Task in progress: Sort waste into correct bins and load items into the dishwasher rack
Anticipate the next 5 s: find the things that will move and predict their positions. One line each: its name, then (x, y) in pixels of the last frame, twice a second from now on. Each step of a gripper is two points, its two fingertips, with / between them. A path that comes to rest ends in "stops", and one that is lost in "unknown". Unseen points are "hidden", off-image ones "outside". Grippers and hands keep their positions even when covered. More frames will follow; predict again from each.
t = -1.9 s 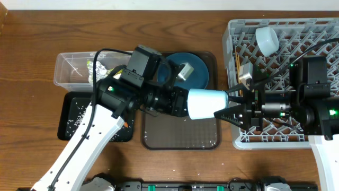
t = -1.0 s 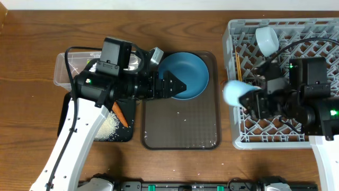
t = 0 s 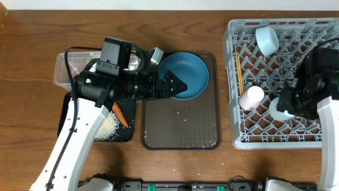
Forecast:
light blue cup: (281, 109) (279, 112) (274, 112) (273, 106) (274, 103) (275, 110) (274, 121) (274, 128) (274, 129) (271, 131) (269, 131)
robot's right gripper: (279, 106)/(296, 111) (276, 110)/(293, 114) (270, 110)/(286, 114) (270, 104)/(285, 108) (271, 103)/(287, 107) (273, 106)/(289, 110) (272, 116)/(288, 120) (271, 123)/(287, 128) (271, 125)/(287, 130) (265, 122)/(292, 132) (270, 108)/(300, 119)

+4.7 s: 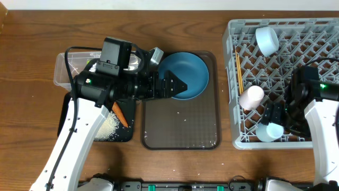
dark blue plate: (183, 76) (183, 76) (183, 76) (183, 76) (183, 76) (183, 76) (183, 76) (184, 76) (186, 75) (188, 72) (192, 70)
robot's left gripper: (169, 90)/(187, 87) (169, 90)/(187, 87) (169, 90)/(187, 87) (168, 88)/(186, 86) (149, 77)/(162, 73) (157, 76)/(168, 72) (155, 81)/(166, 76) (158, 83)/(168, 79) (164, 86)/(167, 85) (165, 74)/(165, 74) (166, 79)/(166, 79)
robot's right gripper: (265, 123)/(292, 132) (272, 103)/(303, 113) stops

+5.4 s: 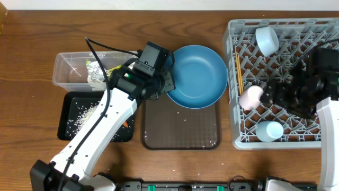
dark blue plate: (196, 76) (198, 86) (202, 91) (202, 92) (203, 92) (205, 91) (222, 80) (253, 61) hidden hidden hidden
robot's left gripper: (167, 82)/(168, 82) (170, 92)/(171, 91) (175, 95)/(175, 95) (174, 95)/(174, 95) (174, 95)/(174, 95) (173, 92)/(179, 91) (170, 88)/(185, 85) (164, 90)/(187, 86) stops
robot's right gripper: (259, 97)/(286, 108) (228, 88)/(240, 86) (216, 92)/(228, 87) (222, 81)/(236, 76) (229, 84)/(232, 83) (231, 85)/(231, 85) (253, 71)/(253, 71) (329, 41)/(329, 41) outside outside outside

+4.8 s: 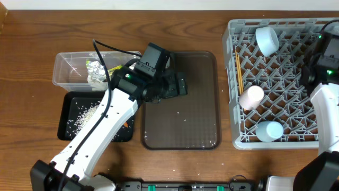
dark blue plate: hidden hidden (319, 94) (310, 96) (301, 98) (294, 99) stops
robot's right gripper: outside outside (322, 72)/(329, 66) (293, 72)/(315, 52) (273, 64)/(296, 45) (268, 58)/(300, 46) (267, 58)/(299, 46) (278, 63)/(316, 52) (285, 64)/(325, 55) (279, 66)/(320, 58) (275, 81)/(307, 90)

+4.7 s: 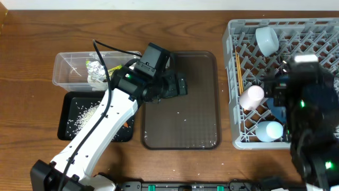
robot's left gripper: (163, 91)/(188, 86) (163, 91)/(188, 86) (163, 91)/(188, 86) (163, 91)/(188, 86) (163, 91)/(188, 86) (163, 91)/(188, 86) (163, 91)/(188, 86) (163, 91)/(188, 86) (157, 86)/(184, 83) (78, 131)/(104, 135) (56, 169)/(80, 170)
robot's right gripper: (274, 69)/(316, 68) (272, 93)/(302, 102) (266, 109)/(296, 116) (258, 112)/(289, 114) (253, 109)/(283, 109) stops

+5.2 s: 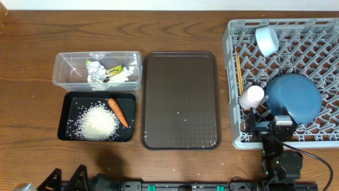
robot's left gripper: (62, 166)/(87, 163) (73, 128)/(95, 121) (92, 105)/(112, 103) (102, 109)/(120, 105) (103, 110)/(123, 106) (100, 107)/(127, 110) (98, 107)/(126, 110) (94, 107)/(122, 109) stops

